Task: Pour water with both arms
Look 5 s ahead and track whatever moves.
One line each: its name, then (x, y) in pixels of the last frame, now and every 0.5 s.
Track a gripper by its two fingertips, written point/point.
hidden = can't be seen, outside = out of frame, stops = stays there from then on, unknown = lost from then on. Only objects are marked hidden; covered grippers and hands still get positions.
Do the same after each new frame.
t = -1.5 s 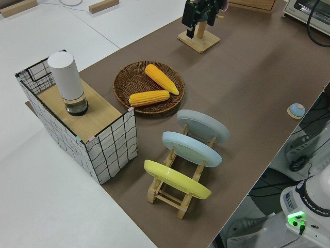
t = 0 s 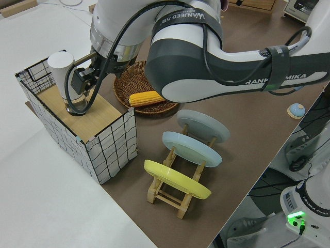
clear water bottle with white sleeve: (69, 84) (69, 84) (69, 84) (69, 84) (68, 84) (68, 83) (67, 82) (68, 78) (73, 69) (78, 60) (99, 51)
pink mug: (220, 3) (220, 3) (220, 3) (220, 3) (220, 2) (220, 1) (220, 1) hidden hidden (264, 6) hidden
robot's left gripper: (116, 75)/(86, 92) (103, 77)/(74, 94) (93, 83)/(64, 99) (88, 82)/(59, 98) (83, 82)/(57, 94) (78, 81)/(59, 91) (77, 81)/(58, 91) (79, 77)/(60, 89) (85, 65)/(67, 78) (91, 57)/(72, 69) (107, 53)/(89, 64)
robot's right gripper: outside/(238, 4) outside/(226, 7) outside/(222, 1) outside outside outside outside outside outside outside (267, 21)/(267, 21)

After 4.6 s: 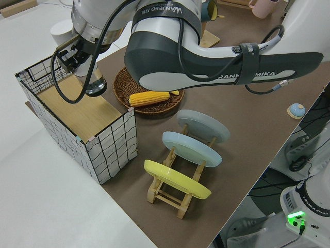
clear water bottle with white sleeve: (79, 58) (104, 49) (135, 45) (166, 42) (192, 41) (203, 45) (214, 50) (231, 56) (246, 62) (252, 67) (250, 72)
pink mug: (264, 6) hidden hidden hidden (222, 71) stops
robot's left gripper: (92, 57)/(73, 70) (115, 47)/(98, 59) (153, 35)/(141, 45) (190, 35)/(180, 45) (207, 44)/(198, 53) (213, 47)/(204, 55) (219, 49)/(209, 57) (239, 55)/(229, 62) (254, 62)/(244, 69) (258, 66)/(248, 72) (256, 71)/(246, 77)
robot's right gripper: outside/(272, 0) (263, 29)/(262, 29) (244, 52)/(243, 52) (234, 66)/(234, 66) (233, 66)/(228, 67) (238, 58)/(223, 58) (263, 19)/(248, 17) outside outside outside outside

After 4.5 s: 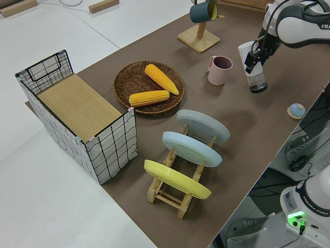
clear water bottle with white sleeve: (253, 67) (250, 73) (249, 71) (249, 70) (248, 69) stops
robot's left gripper: (258, 66)/(248, 72) (256, 71)/(245, 77) (253, 70)/(243, 77) (253, 67)/(243, 74) (251, 67)/(241, 74) (252, 67)/(242, 73) (251, 67)/(241, 73) (251, 66)/(241, 73) (251, 66)/(241, 73) (252, 66)/(242, 73) (252, 63)/(242, 70)

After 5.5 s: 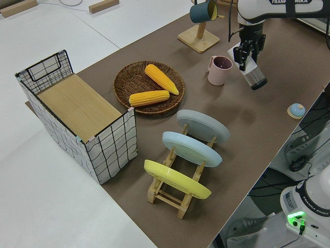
clear water bottle with white sleeve: (247, 66) (247, 65) (246, 65) (246, 64) (247, 67) (227, 61) (207, 54) (177, 45) (147, 35) (120, 35) (99, 53)
robot's left gripper: (253, 64)/(243, 71) (253, 64)/(243, 71) (253, 64)/(243, 70) (249, 63)/(240, 70) (251, 66)/(243, 73) (239, 69)/(231, 77) (213, 54)/(206, 64) (186, 30)/(177, 39) (146, 24)/(134, 32) (115, 34)/(99, 43) (96, 63)/(76, 74)

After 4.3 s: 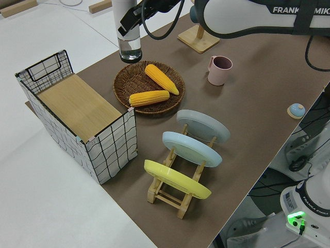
clear water bottle with white sleeve: (127, 28) (106, 47) (85, 66) (68, 81) (68, 83) (67, 84) stops
robot's left gripper: (124, 27)/(109, 36) (100, 53)/(82, 63) (86, 77)/(66, 87) (79, 82)/(59, 91) (77, 84)/(57, 94) (79, 81)/(48, 96) (88, 84)/(58, 101) (108, 76)/(79, 95) (143, 57)/(119, 74) (169, 34)/(153, 50) (184, 28)/(168, 42)

